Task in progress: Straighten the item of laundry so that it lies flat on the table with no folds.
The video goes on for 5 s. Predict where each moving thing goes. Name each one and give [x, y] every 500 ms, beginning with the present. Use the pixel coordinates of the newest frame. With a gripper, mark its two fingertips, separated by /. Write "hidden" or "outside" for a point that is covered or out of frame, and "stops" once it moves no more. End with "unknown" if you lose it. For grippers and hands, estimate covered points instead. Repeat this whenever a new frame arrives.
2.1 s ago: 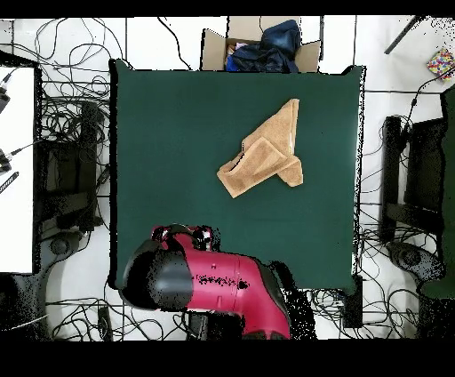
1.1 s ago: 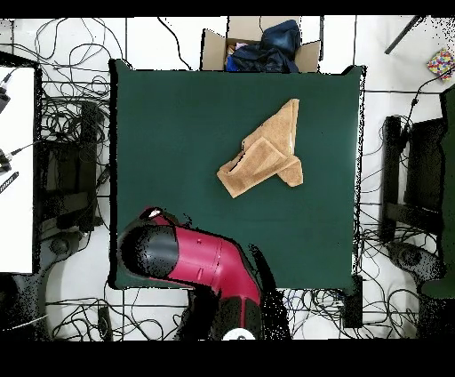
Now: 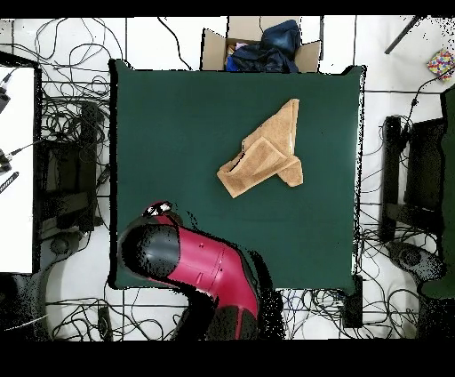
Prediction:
gripper: [172, 212]/[183, 223] [179, 199]/[190, 210] [197, 190]/[210, 200] [204, 174]/[217, 184] [208, 193]/[220, 204] [231, 201]/[241, 214] [241, 195]/[250, 207] [235, 194]/[244, 204] [216, 200]/[224, 210] [208, 200]/[215, 210] [207, 187]/[213, 199]

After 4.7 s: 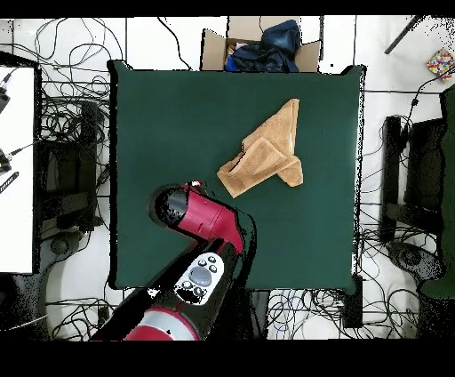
gripper: [207, 194]/[213, 205] [209, 183]/[216, 195] [227, 173]/[233, 185] [256, 178]/[261, 191] [275, 176]/[281, 188] [259, 170]/[266, 182] [235, 169]/[242, 181] [231, 168]/[238, 179] [217, 173]/[225, 184] [197, 166]/[206, 178] [210, 162]/[217, 174]

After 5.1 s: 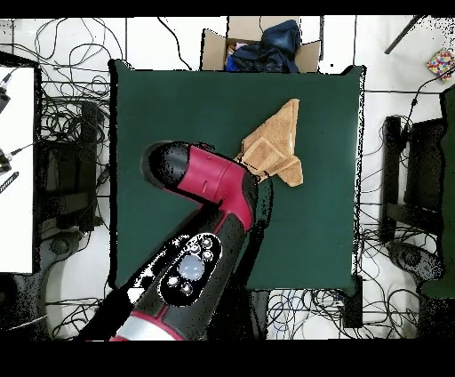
gripper: [214, 162]/[221, 174] [221, 166]/[227, 178] [222, 170]/[228, 181] [229, 169]/[235, 180] [227, 171]/[233, 182] [226, 174]/[232, 185] [233, 178]/[239, 188] [239, 183]/[240, 183] [239, 182]/[239, 182] [238, 182]/[238, 182] [231, 183]/[231, 183]

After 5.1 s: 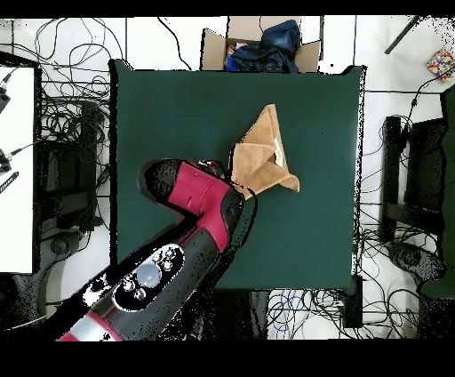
tan towel: [258, 159] [255, 176] [264, 188] [272, 207] [269, 215] [265, 218] [259, 222] [246, 228] [232, 230] [228, 231] [223, 235]
gripper: [229, 184]/[229, 184] [245, 202]/[245, 202] [279, 233]/[279, 233] [287, 247]/[287, 247] [276, 241]/[276, 241] [259, 237]/[259, 237] [238, 243]/[238, 243] [219, 245]/[219, 245] [199, 249]/[199, 249] [194, 245]/[199, 256] [192, 241]/[197, 254]

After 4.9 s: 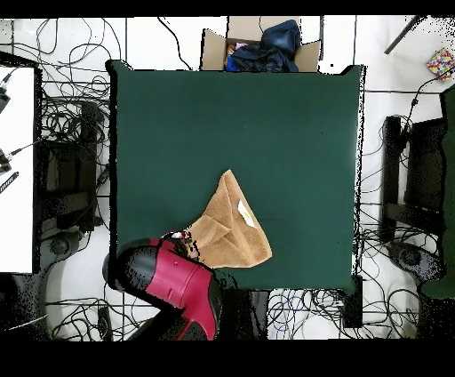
gripper: [193, 242]/[199, 255] [187, 234]/[192, 247] [193, 227]/[198, 240] [205, 219]/[210, 233] [213, 212]/[218, 225] [222, 214]/[226, 228] [252, 221]/[254, 236] [258, 220]/[261, 234] [236, 223]/[239, 236] [210, 223]/[214, 236] [191, 215]/[195, 227]

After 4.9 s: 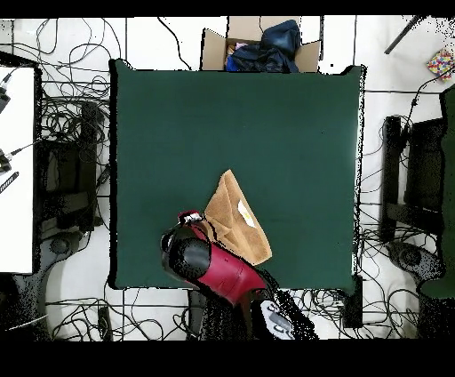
gripper: [193, 216]/[197, 229] [174, 244]/[180, 256] [192, 272]/[199, 286] [232, 255]/[238, 269] [261, 253]/[267, 267] [266, 271]/[271, 284] [256, 283]/[261, 295] [231, 284]/[237, 296] [213, 276]/[218, 286] [205, 260]/[210, 271] [202, 241]/[207, 252]

